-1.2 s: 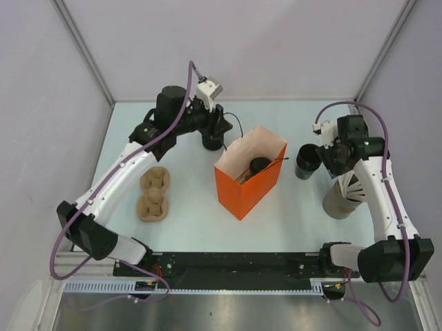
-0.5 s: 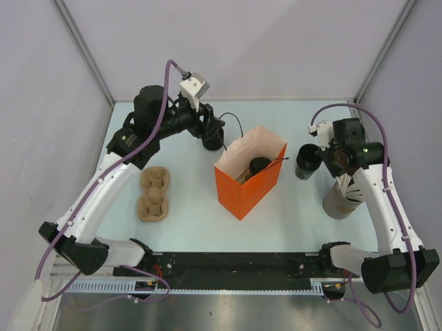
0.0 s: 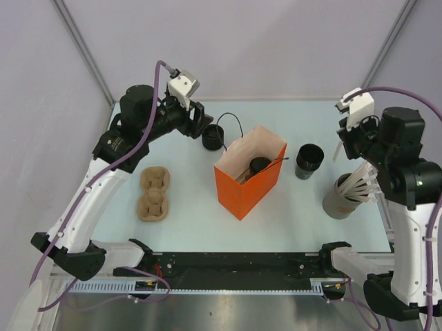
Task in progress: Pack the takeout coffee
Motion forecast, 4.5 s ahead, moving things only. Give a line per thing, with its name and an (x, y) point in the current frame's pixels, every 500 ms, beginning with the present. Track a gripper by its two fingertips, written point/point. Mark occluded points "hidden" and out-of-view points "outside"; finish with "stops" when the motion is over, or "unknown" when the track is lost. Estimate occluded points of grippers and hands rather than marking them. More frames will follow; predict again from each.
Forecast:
white wrapped straw: (339, 148) (316, 129) (262, 139) (247, 153) hidden hidden hidden (244, 176) stops
robot's left gripper: (197, 104)/(212, 117) (175, 104)/(193, 115) (163, 113)/(182, 122) (159, 112)/(178, 121) (157, 113)/(177, 122) (158, 114)/(178, 123) (158, 113)/(178, 123) (155, 113)/(181, 124) (124, 103)/(156, 109) (77, 87)/(118, 92)
robot's right gripper: (342, 134)/(342, 134) (331, 119)/(331, 119) (275, 121)/(275, 121) (241, 151)/(241, 151) (234, 159)/(234, 159) (235, 165)/(236, 160) (237, 169)/(244, 144) (252, 132)/(272, 105) (307, 92)/(343, 82) (352, 74)/(395, 76)

